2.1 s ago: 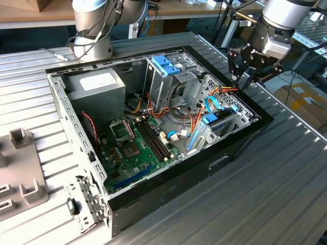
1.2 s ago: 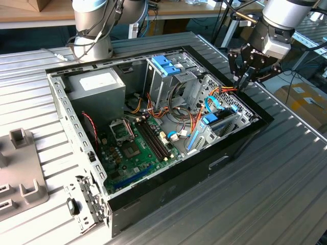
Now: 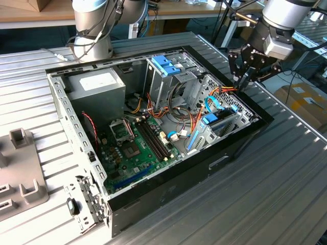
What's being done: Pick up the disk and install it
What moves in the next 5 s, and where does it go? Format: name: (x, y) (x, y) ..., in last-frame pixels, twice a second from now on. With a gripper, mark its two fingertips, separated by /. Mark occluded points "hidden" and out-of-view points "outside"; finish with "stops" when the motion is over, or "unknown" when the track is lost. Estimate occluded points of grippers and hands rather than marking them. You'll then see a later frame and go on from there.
gripper: (236, 86)/(242, 87) (236, 85)/(242, 87) (236, 85)/(242, 87) (236, 85)/(242, 86) (236, 85)/(242, 86) (238, 85)/(240, 86) (238, 85)/(240, 86) (238, 85)/(240, 86) (239, 83)/(242, 84) (239, 83)/(241, 84) (233, 86)/(236, 86)

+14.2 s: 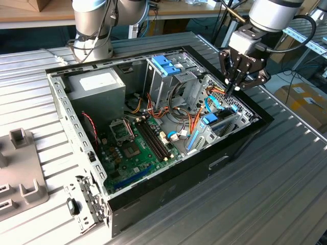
black SATA power connector: (228, 94) (227, 95) (227, 96) (226, 98) (226, 98) (225, 98) (225, 99) (226, 102) (227, 103) stops
gripper: (229, 91)/(231, 93) (228, 92)/(231, 93) (228, 93)/(231, 94) (229, 94)/(231, 96) (229, 94)/(231, 96) (228, 95)/(230, 97) (227, 96)/(230, 98) (229, 99)/(231, 100) (229, 101)/(231, 102) stops

